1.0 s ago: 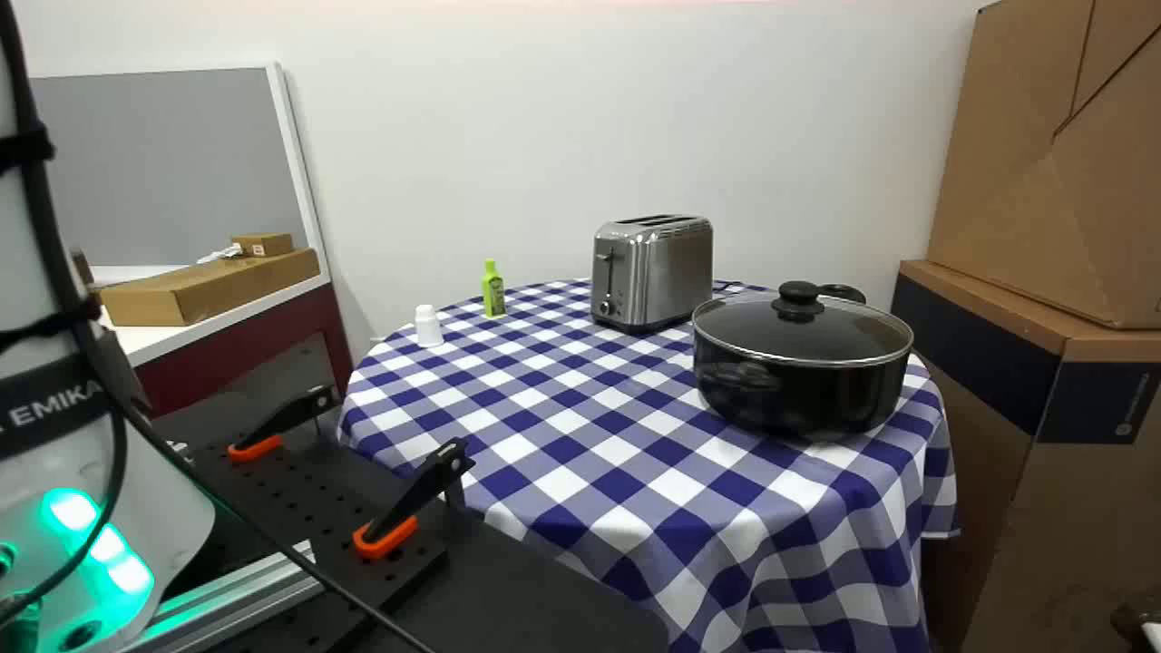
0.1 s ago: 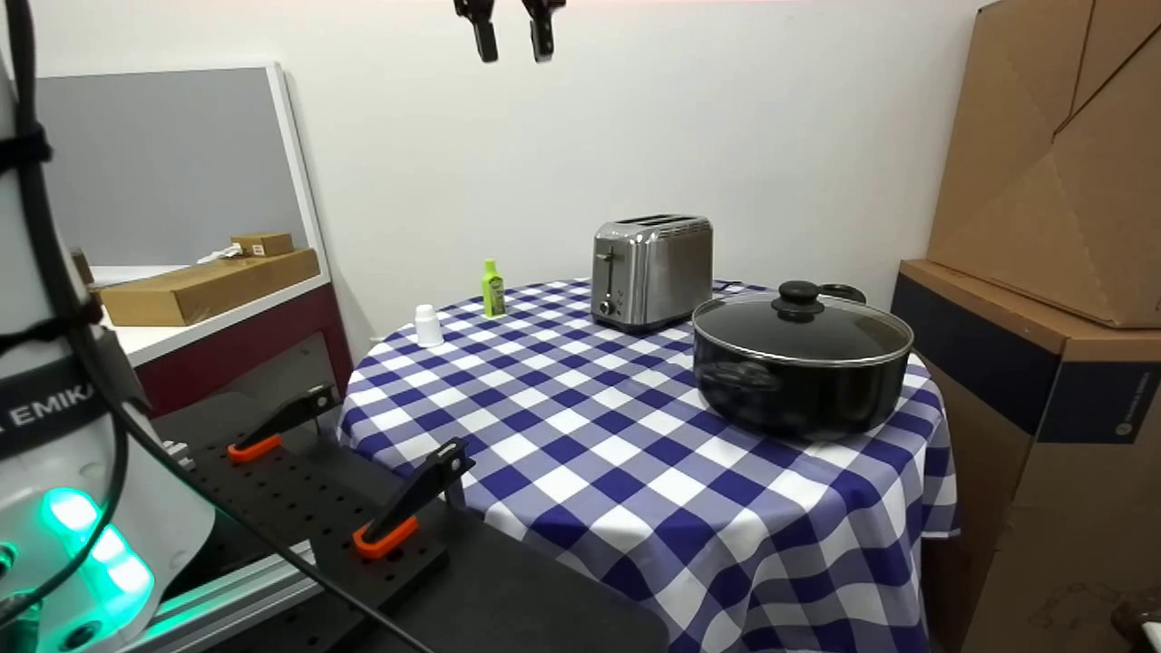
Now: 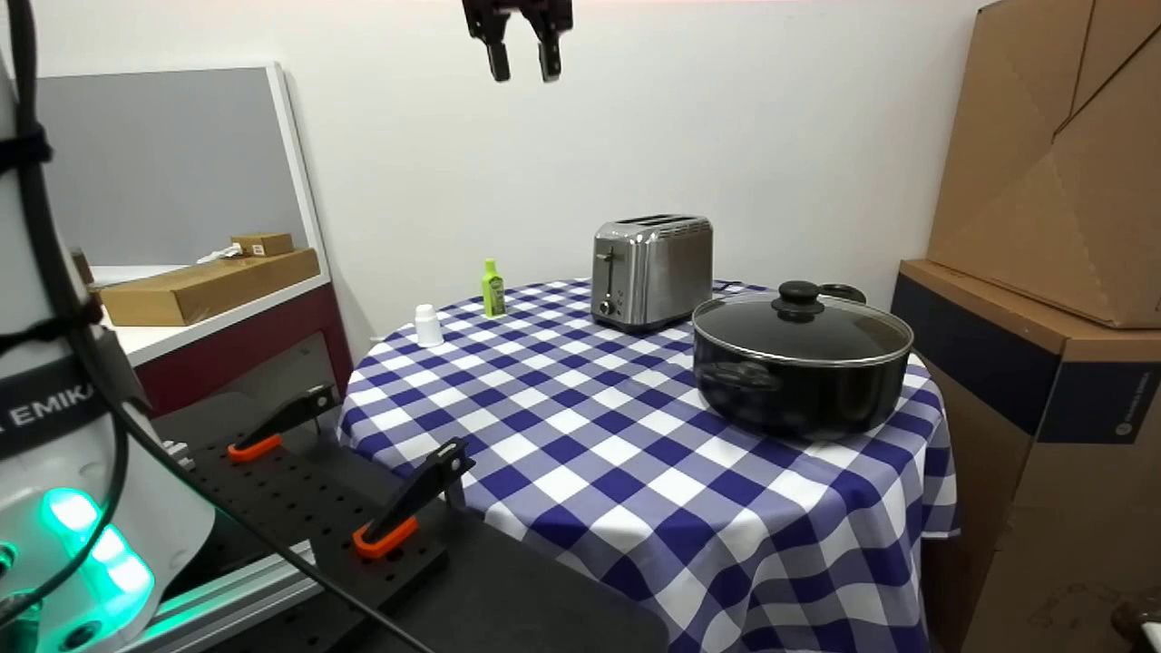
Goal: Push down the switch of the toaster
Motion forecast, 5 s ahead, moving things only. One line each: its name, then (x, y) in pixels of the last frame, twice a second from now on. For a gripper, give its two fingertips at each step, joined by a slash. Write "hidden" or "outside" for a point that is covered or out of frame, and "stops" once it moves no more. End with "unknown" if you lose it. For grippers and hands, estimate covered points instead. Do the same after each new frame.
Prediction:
black toaster lever: (604, 256) (604, 256) (604, 256) (604, 256) (604, 256) (606, 271) (607, 286) stops
gripper: (554, 82)/(507, 82) (593, 177)/(579, 178) (618, 214)/(618, 214) (609, 222)/(609, 222) (617, 234)/(617, 234) (611, 248)/(611, 248) (610, 280)/(610, 280) (611, 288)/(610, 288) (607, 285)/(606, 285) (578, 241)/(578, 241) (572, 177)/(565, 176)

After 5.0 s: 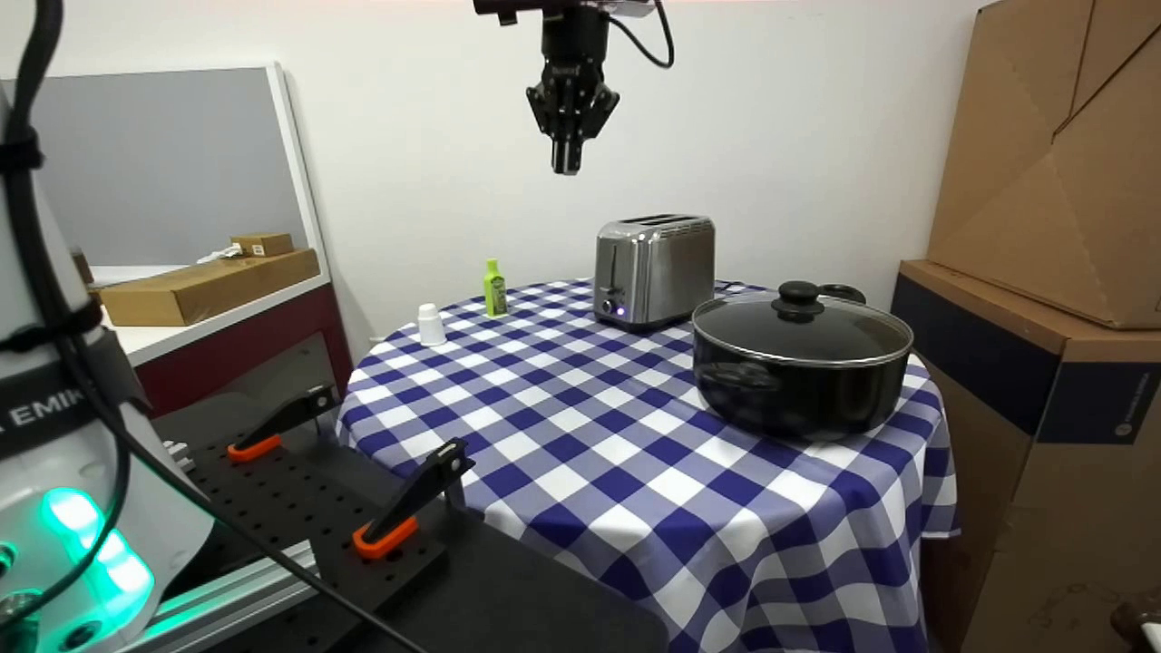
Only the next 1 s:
gripper: (572, 177)/(565, 176) (587, 133)/(547, 133) (578, 132)/(524, 132)

